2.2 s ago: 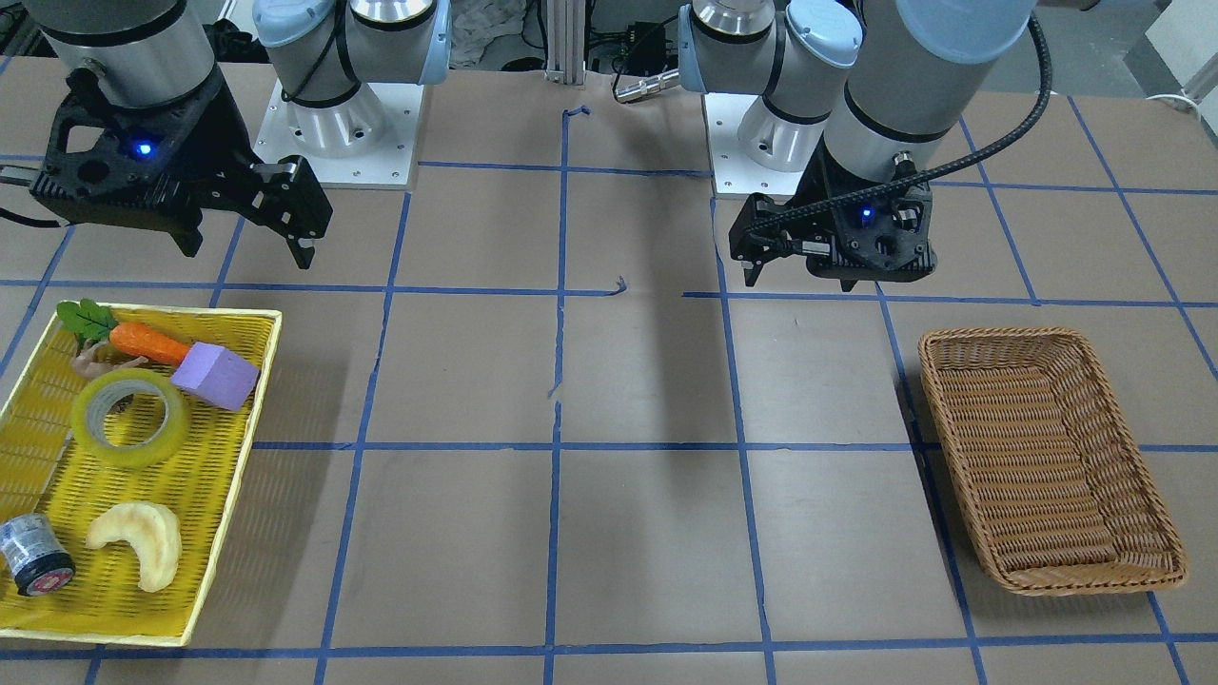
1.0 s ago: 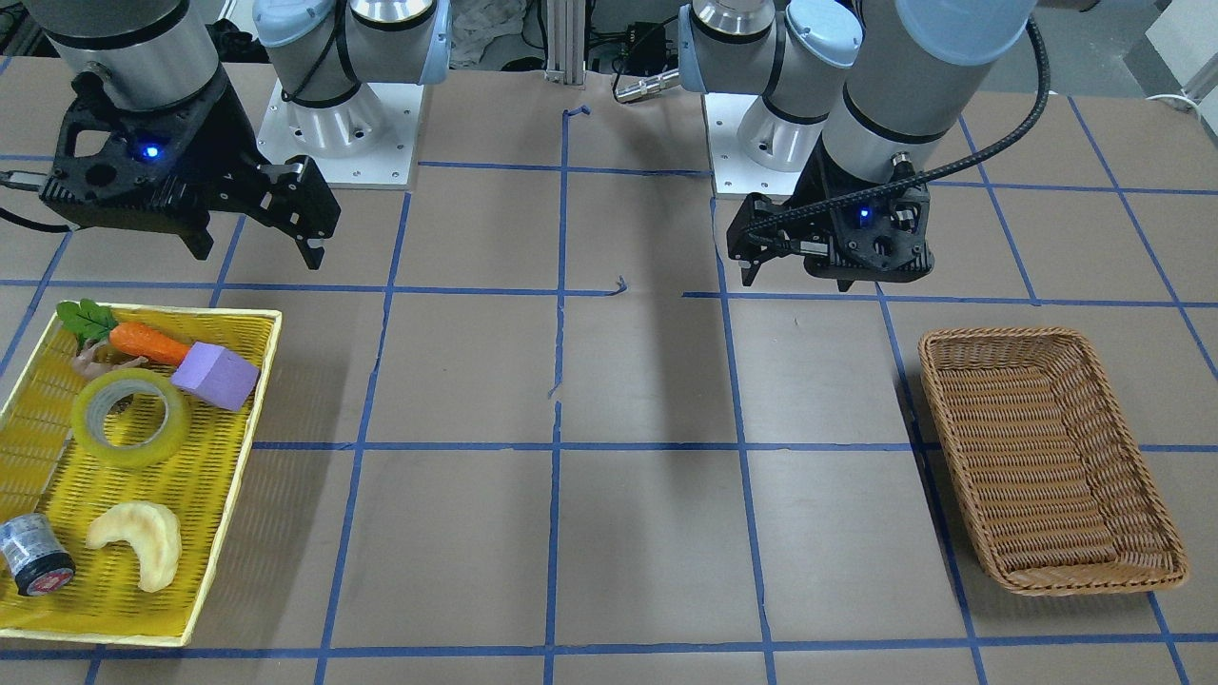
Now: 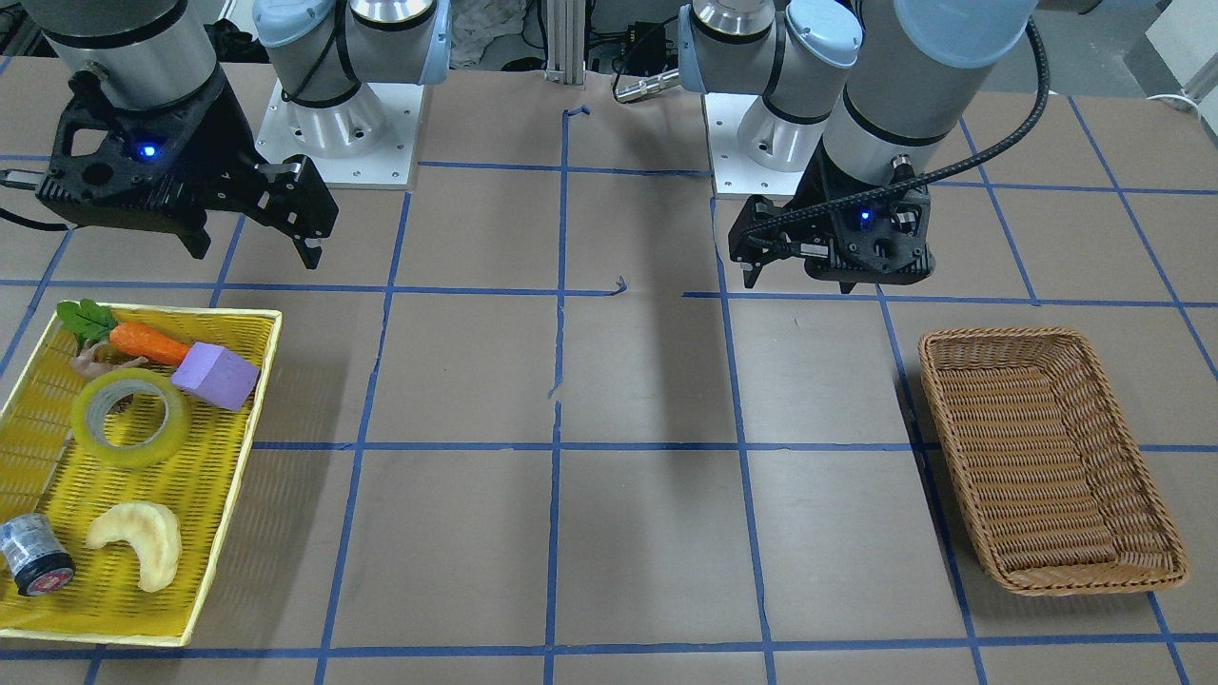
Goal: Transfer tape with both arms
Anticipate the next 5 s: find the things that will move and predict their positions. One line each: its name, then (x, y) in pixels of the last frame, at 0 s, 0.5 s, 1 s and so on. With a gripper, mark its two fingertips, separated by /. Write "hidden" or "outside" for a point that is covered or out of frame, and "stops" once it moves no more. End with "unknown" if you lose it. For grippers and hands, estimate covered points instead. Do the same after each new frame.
yellow tape roll: (129, 417) (129, 417) (129, 417) (129, 417) (129, 417) (129, 417) (129, 417) (117, 423) (101, 430) (86, 438) (230, 432)
robot's right gripper: (312, 260)/(210, 251) (310, 259)/(209, 250) (309, 260)/(207, 251) (301, 267)/(199, 259) (227, 304)/(121, 302) (124, 368)/(22, 377) (121, 411)/(34, 420) (139, 412)/(80, 419) (99, 426)/(79, 428) (52, 448)/(30, 450) (143, 476)/(120, 480)

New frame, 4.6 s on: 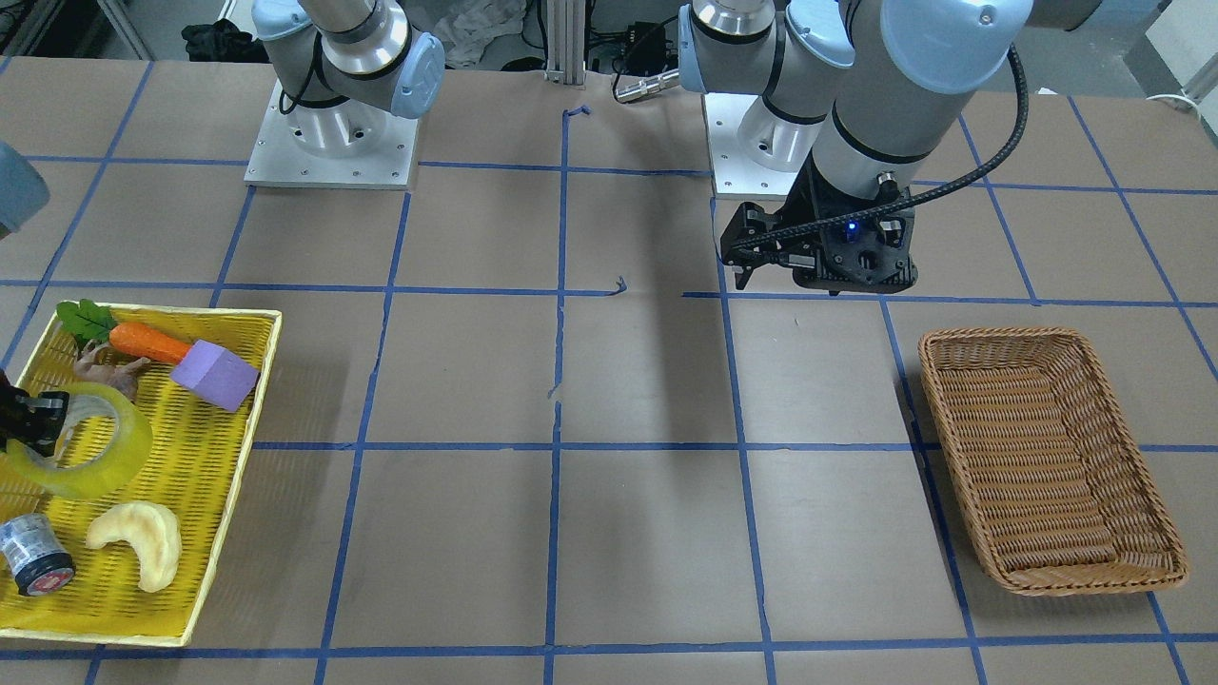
yellow tape roll: (82, 440) (283, 430) (480, 419) (555, 370) (565, 367) (565, 367) (565, 367) (565, 367) (565, 367) (565, 367) (575, 376)
robot's left gripper: (827, 288)/(742, 283) (829, 289)/(744, 283) (829, 288)/(745, 283) (828, 289)/(744, 284) (827, 290)/(743, 285) (815, 295)/(733, 289) (716, 305)/(637, 296) (643, 332)/(572, 325) (636, 351)/(569, 345) (632, 371)/(568, 366) (614, 385)/(580, 382)
robot's right gripper: (54, 456)/(31, 459) (211, 477)/(189, 481) (444, 425)/(426, 428) (529, 374)/(514, 378) (555, 367)/(524, 376) (542, 380)/(468, 395) (404, 336)/(308, 339) (324, 282)/(226, 278) (320, 273)/(222, 268) stops

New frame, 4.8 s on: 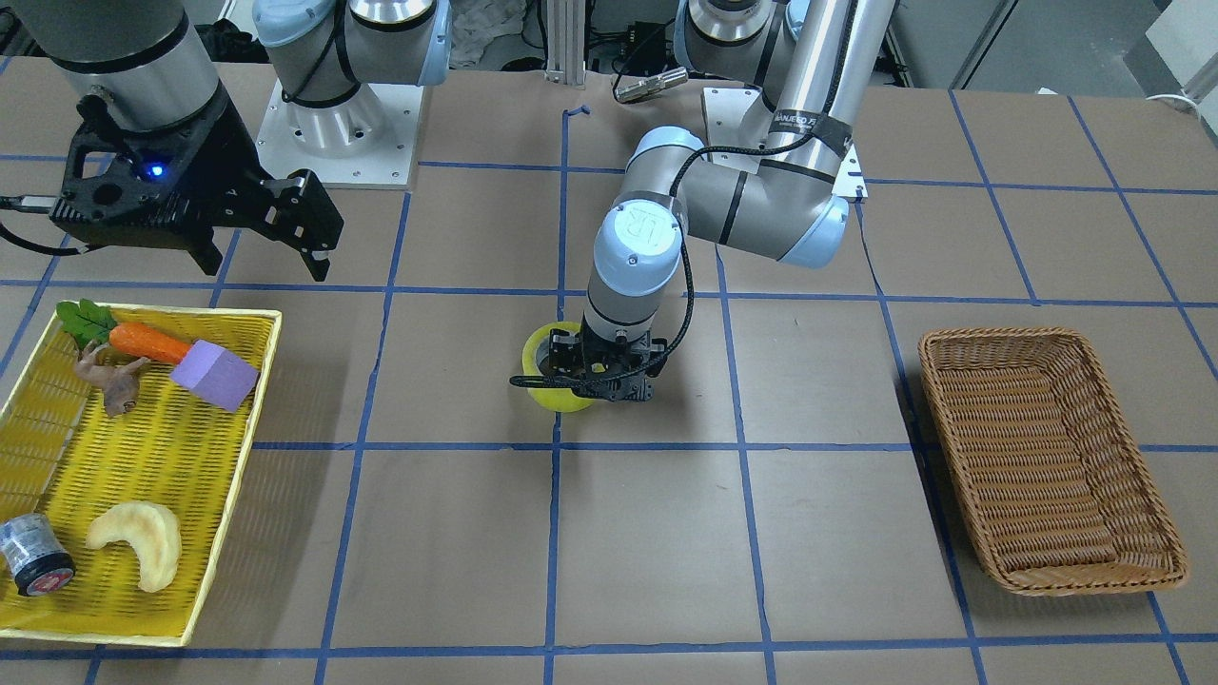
yellow tape roll: (565, 367) (586, 386) (680, 426) (850, 440) (991, 434) (1019, 434) (1029, 438) stops
robot's left gripper: (627, 380)/(569, 376) (612, 386)/(596, 385) (710, 429)/(694, 429) (917, 451)/(900, 451) (1032, 442)/(1015, 441) (1070, 437)/(1054, 434) (1081, 453)/(1052, 449) (1116, 458)/(1032, 450) (975, 380)/(891, 379) (883, 303)/(796, 296) (854, 291)/(767, 281)

